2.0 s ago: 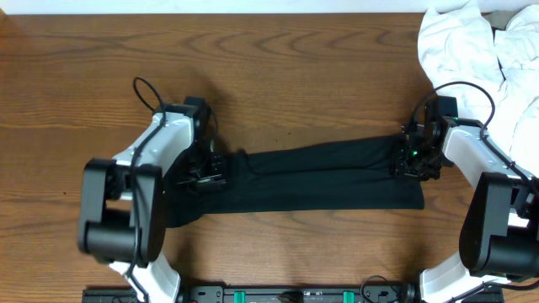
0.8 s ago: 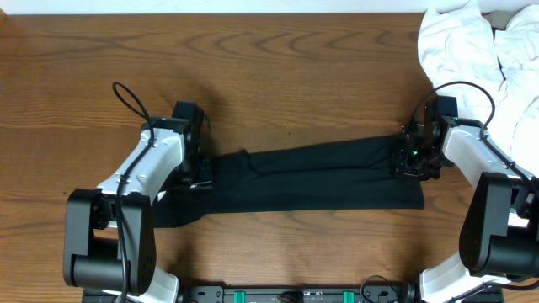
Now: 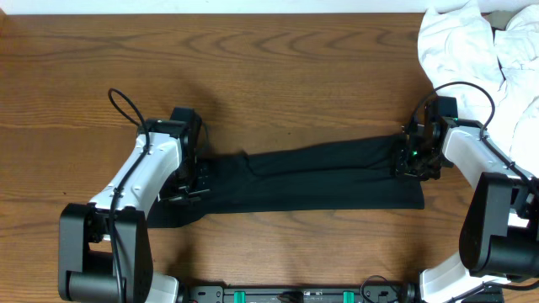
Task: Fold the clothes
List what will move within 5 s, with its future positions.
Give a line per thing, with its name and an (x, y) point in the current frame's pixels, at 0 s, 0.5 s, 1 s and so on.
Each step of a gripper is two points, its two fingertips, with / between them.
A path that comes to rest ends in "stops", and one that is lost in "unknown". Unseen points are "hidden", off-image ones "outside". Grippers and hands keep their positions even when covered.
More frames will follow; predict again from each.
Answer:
black garment: (289, 179) (289, 179) (289, 179) (289, 179) (289, 179) (291, 179) (299, 177) (307, 175) (311, 174) (303, 176) (294, 178)
robot's left gripper: (192, 200)/(193, 200) (184, 208)/(199, 205) (185, 209)/(200, 206) (179, 209)/(204, 205) (172, 205)/(210, 198) (170, 200)/(210, 193) stops
robot's right gripper: (394, 172)/(403, 174) (394, 172)/(403, 174) (392, 171)/(404, 174) (415, 150)/(441, 160) (401, 169)/(425, 179) (399, 169)/(415, 175) (408, 171)/(408, 171) (455, 139)/(455, 139) (388, 138)/(388, 138) (346, 151)/(346, 151) (322, 162)/(332, 161)

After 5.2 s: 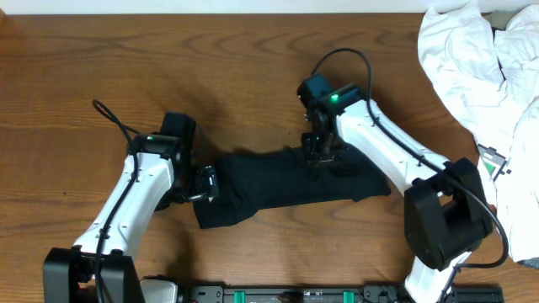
robot's right gripper: (314, 163)/(326, 162) (324, 161)/(331, 159) (362, 145)/(372, 145) (356, 150)/(370, 151) (350, 135)/(350, 135) (324, 112)/(340, 111) (321, 138)/(336, 136) (329, 156)/(337, 154) (324, 154)/(335, 152) (320, 155)/(328, 154) (332, 156)/(332, 156)

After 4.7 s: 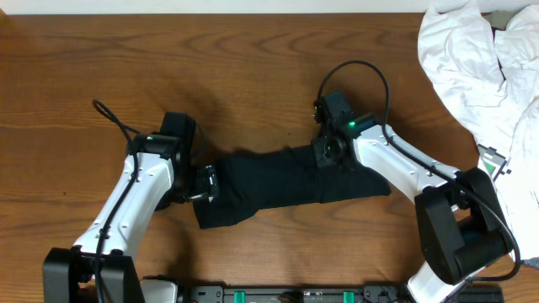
robot's left gripper: (172, 198)/(211, 190) (172, 198)/(211, 190) (172, 198)/(212, 190) (172, 198)/(212, 190) (172, 198)/(212, 190) (172, 198)/(212, 190) (172, 198)/(212, 190) (172, 200)/(211, 192) (172, 199)/(212, 191) (174, 199)/(213, 191) (185, 192)/(223, 183)
robot's right gripper: (325, 156)/(331, 155) (332, 155)/(333, 155) (324, 148)/(331, 147) (322, 155)/(333, 154) (327, 155)/(327, 155) (325, 151)/(325, 151) (310, 166)/(318, 164) (328, 158)/(335, 157) (329, 174)/(333, 173) (321, 186)/(332, 184) (319, 185)/(332, 183)

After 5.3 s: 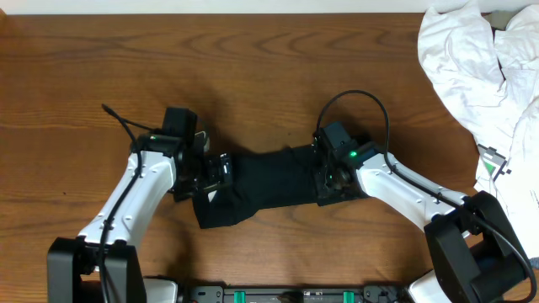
black garment: (294, 176) (295, 176) (296, 175) (298, 174) (259, 178) (214, 172) (247, 170) (251, 171) stops
robot's left gripper: (200, 187)/(235, 177) (209, 192)/(242, 181) (220, 185)/(236, 179) (229, 182)/(230, 182) (186, 182)/(187, 182) (154, 156)/(154, 155) (242, 147)/(243, 147) (271, 160)/(276, 159) (285, 157)/(290, 157) (252, 133)/(259, 132) (217, 148)/(225, 146)
robot's right gripper: (319, 186)/(332, 183) (319, 185)/(332, 183) (319, 186)/(332, 183) (320, 185)/(333, 183) (343, 127)/(374, 124) (393, 129)/(423, 132) (389, 142)/(418, 145) (388, 144)/(416, 147) (385, 145)/(413, 148) (345, 154)/(370, 150) (269, 187)/(287, 173)

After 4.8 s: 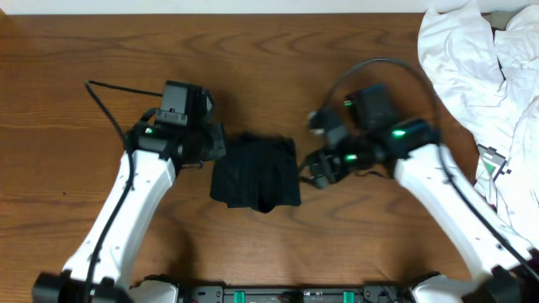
black garment: (255, 173) (255, 173) (256, 173) (264, 171) (269, 170) (268, 170) (267, 170) (267, 170) (267, 168) (269, 165) (270, 165)
robot's left gripper: (216, 141)/(225, 139) (217, 156)/(225, 154) (216, 158)/(225, 156) (216, 168)/(227, 166) (216, 168)/(230, 165) (223, 135)/(235, 135) (243, 139)/(254, 141) (239, 143)/(250, 145) (236, 148)/(247, 150) (229, 183)/(239, 182) (212, 157)/(232, 156)
robot's right gripper: (293, 175)/(313, 162) (254, 194)/(271, 182) (267, 184)/(267, 184) (318, 164)/(318, 164) (324, 172)/(334, 170) (308, 161)/(312, 160) (273, 165)/(274, 165) (275, 187)/(275, 187) (284, 179)/(287, 179) (302, 147)/(306, 147) (315, 127)/(322, 125)

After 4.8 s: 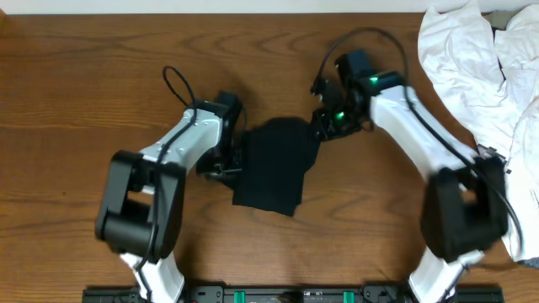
robot's left gripper: (222, 177)/(231, 177) (217, 151)/(246, 149) (234, 166)/(260, 166) (235, 169)/(260, 171) (241, 175)/(259, 178) (247, 178)/(251, 179) (247, 179)/(249, 180) (247, 179)/(249, 180) (246, 179)/(247, 179) (238, 178)/(246, 179) (229, 177)/(248, 179)
robot's right gripper: (310, 135)/(316, 134) (310, 141)/(316, 139) (288, 188)/(295, 185) (290, 192)/(299, 188) (297, 191)/(297, 191) (305, 188)/(305, 188) (288, 186)/(292, 184) (284, 188)/(288, 187) (306, 188)/(306, 188) (310, 183)/(310, 183) (276, 167)/(276, 167)

